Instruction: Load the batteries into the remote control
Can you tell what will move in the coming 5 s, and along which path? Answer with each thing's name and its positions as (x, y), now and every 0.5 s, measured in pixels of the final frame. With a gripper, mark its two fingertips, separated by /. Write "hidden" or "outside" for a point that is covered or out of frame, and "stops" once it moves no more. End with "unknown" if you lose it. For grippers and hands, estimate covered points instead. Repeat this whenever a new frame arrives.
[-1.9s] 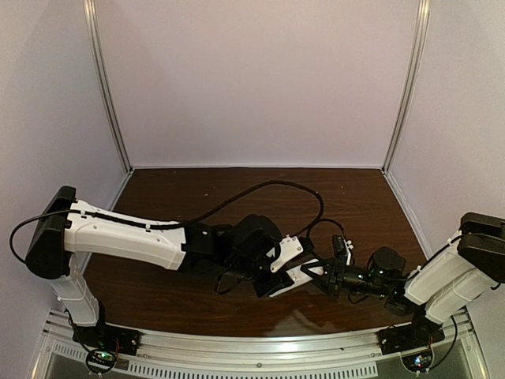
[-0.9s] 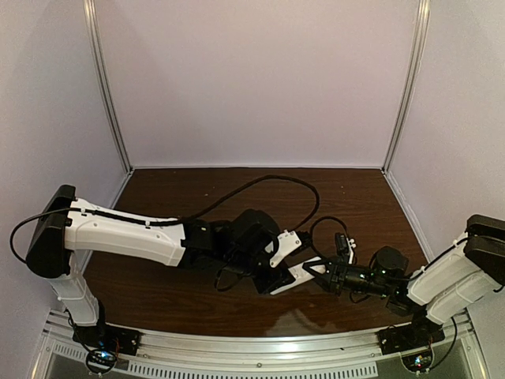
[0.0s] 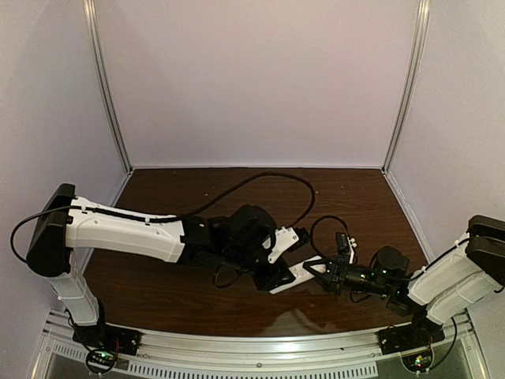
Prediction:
white remote control: (297, 275) (297, 275) (297, 274) (295, 274) (295, 274) (295, 275) (291, 279) (288, 282) (286, 284) (284, 285) (282, 287)
white battery cover: (286, 278) (286, 278) (286, 277) (284, 277) (284, 277) (284, 278) (280, 283) (277, 287) (275, 289) (273, 291) (271, 293)
robot's left gripper: (285, 267)/(293, 279) (284, 268)/(292, 280) (280, 265)/(291, 282) (280, 265)/(292, 279) (281, 266)/(291, 278) (282, 265)/(292, 278) (266, 241)/(268, 268) (260, 280)/(254, 300) (267, 288)/(261, 304) (267, 294)/(261, 307) (267, 296)/(262, 306)
robot's right gripper: (304, 265)/(304, 269) (304, 266)/(304, 269) (304, 264)/(304, 267) (304, 263)/(304, 267) (304, 265)/(304, 268) (304, 265)/(303, 268) (300, 269)/(300, 272) (295, 269)/(294, 272) (292, 273)/(291, 276) (290, 275)/(289, 278) (286, 275)/(286, 278)

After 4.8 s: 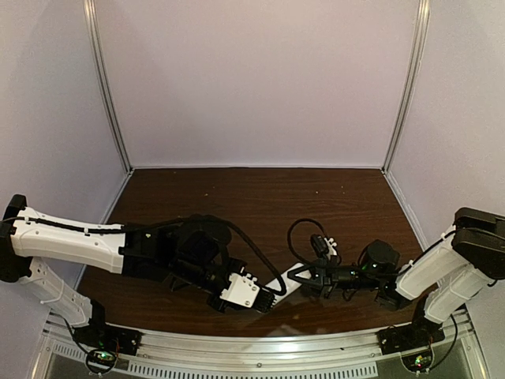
white battery cover: (272, 293) (270, 295) (268, 295) (268, 295) (268, 297) (267, 298) (267, 298) (268, 297) (268, 296) (268, 288) (266, 280)
robot's left gripper: (267, 296)/(262, 306) (267, 296)/(263, 305) (269, 290)/(261, 308) (261, 291)/(252, 310) (263, 299)/(254, 315) (261, 304)/(254, 316) (259, 303)/(253, 313) (257, 302)/(252, 312) (256, 303)/(251, 311) (256, 292)/(245, 315) (255, 277)/(249, 302)
robot's right gripper: (288, 275)/(287, 279) (285, 275)/(284, 279) (284, 276)/(283, 279) (284, 276)/(283, 279) (284, 277)/(283, 280) (283, 280)/(283, 284) (283, 279)/(283, 283) (284, 276)/(284, 280) (284, 275)/(284, 280) (286, 272)/(286, 275) (289, 264)/(288, 268)

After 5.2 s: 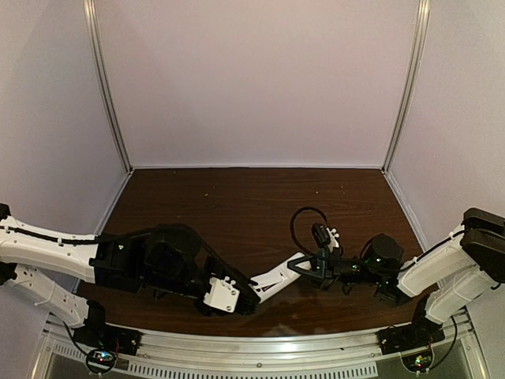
white remote control: (282, 278) (282, 278) (282, 278) (283, 278) (283, 279) (282, 282) (282, 284) (282, 285) (282, 284) (283, 282) (295, 272)
robot's left gripper: (256, 284)/(250, 305) (259, 284)/(254, 306) (259, 268)/(257, 293) (260, 259)/(265, 281) (262, 269)/(268, 291) (262, 269)/(267, 293) (260, 270)/(265, 292) (262, 277)/(265, 297) (262, 280)/(264, 295) (264, 280)/(266, 290) (255, 269)/(258, 277)
robot's right gripper: (288, 264)/(287, 267) (288, 266)/(287, 269) (290, 265)/(289, 269) (289, 265)/(289, 268) (290, 266)/(290, 269) (290, 271)/(290, 274) (289, 272)/(289, 276) (289, 272)/(289, 276) (289, 272)/(289, 276) (290, 270)/(290, 273) (303, 254)/(303, 257)

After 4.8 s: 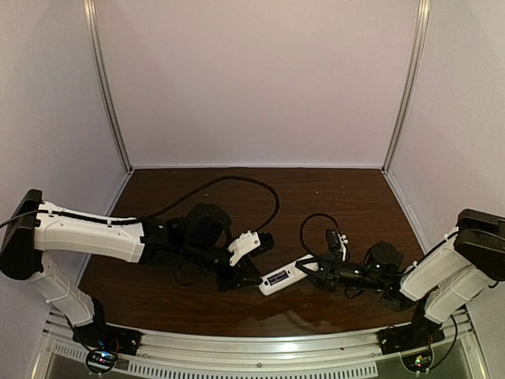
white remote control: (288, 275) (310, 266) (318, 268) (316, 276) (315, 276) (305, 277) (295, 282) stops
white battery cover: hidden (264, 282) (264, 282) (264, 282) (263, 282) (252, 281) (244, 277) (245, 262) (251, 238) (258, 217) (264, 220)
robot's left gripper: (259, 275)/(261, 282) (251, 269)/(257, 285) (273, 272)/(273, 292) (274, 271)/(271, 289) (267, 278)/(265, 288) (253, 280)/(251, 289) (245, 273)/(244, 281) (246, 259)/(246, 268) (250, 235)/(252, 246) (257, 213)/(261, 224) (263, 216)/(267, 225)
robot's right gripper: (297, 263)/(296, 267) (321, 244)/(322, 246) (323, 261)/(325, 263) (320, 266)/(323, 269) (321, 266)/(323, 269) (311, 267)/(314, 269) (298, 269)/(305, 278) (313, 258)/(329, 270) (308, 230)/(317, 238) (289, 208)/(293, 209) (272, 224)/(278, 226)

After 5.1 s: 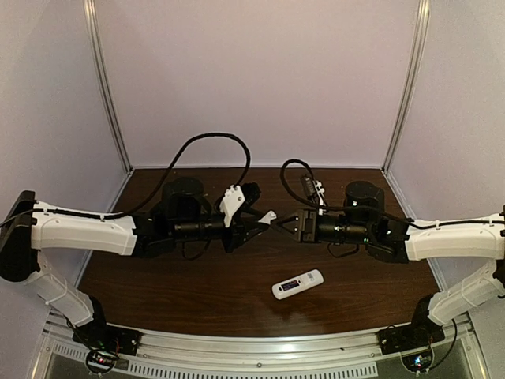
white battery cover: (265, 220) (265, 221) (281, 209) (291, 200) (283, 203) hidden hidden (275, 216) (267, 211) (261, 227) (260, 241)
robot's left gripper: (264, 217)/(268, 227) (265, 217)/(270, 226) (249, 204)/(262, 229) (245, 201)/(256, 209) (270, 206)/(274, 199) (275, 213)/(276, 202) (277, 216)/(277, 209) (276, 209)/(276, 208) (266, 207)/(266, 207) (261, 223)/(261, 223) (259, 242)/(259, 242)
robot's right gripper: (271, 223)/(276, 225) (273, 223)/(274, 223) (285, 213)/(285, 213) (300, 202)/(300, 202) (292, 204)/(292, 204) (285, 215)/(285, 215) (284, 222)/(284, 222) (280, 236)/(288, 224) (293, 239)/(313, 210) (298, 209)/(306, 198) (281, 226)/(281, 221)

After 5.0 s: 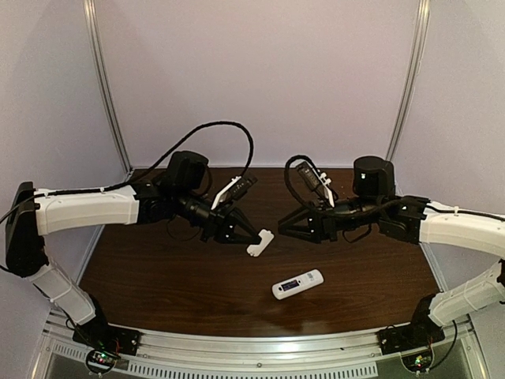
white battery cover: (260, 242) (264, 243) (271, 235) (285, 236) (287, 231) (287, 231) (288, 233) (280, 252) (278, 282) (273, 289) (269, 291)
robot's left gripper: (260, 241)/(260, 241) (265, 242)/(265, 242) (260, 222)/(259, 239) (259, 218)/(272, 244) (276, 224)/(286, 243) (284, 228)/(290, 242) (286, 232)/(289, 241) (271, 254)/(274, 263) (274, 283)/(278, 290) (274, 284)/(277, 291) (262, 290)/(266, 297)
robot's right gripper: (279, 230)/(279, 225) (269, 246)/(269, 243) (276, 234)/(276, 234) (290, 235)/(290, 235) (293, 230)/(293, 230) (294, 232)/(294, 232) (294, 233)/(294, 233) (310, 227)/(315, 235) (315, 264)/(329, 267) (310, 270)/(321, 272) (298, 279)/(307, 283)

